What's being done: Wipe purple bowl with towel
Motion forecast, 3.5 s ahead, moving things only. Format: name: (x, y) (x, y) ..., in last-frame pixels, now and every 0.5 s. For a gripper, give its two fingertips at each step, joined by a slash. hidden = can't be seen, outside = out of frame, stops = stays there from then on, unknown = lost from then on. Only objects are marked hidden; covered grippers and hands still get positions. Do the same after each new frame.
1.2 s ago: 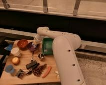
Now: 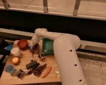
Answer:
small blue towel: (30, 47) (33, 47) (31, 45) (30, 46) (33, 48) (32, 46) (30, 46) (32, 48)
robot's right gripper: (31, 45)/(33, 45) (36, 45)/(37, 45) (31, 44)/(33, 43) (30, 45)/(32, 44) (35, 47)/(37, 46) (34, 45)/(36, 44) (31, 44)/(32, 44) (34, 47)/(36, 46)

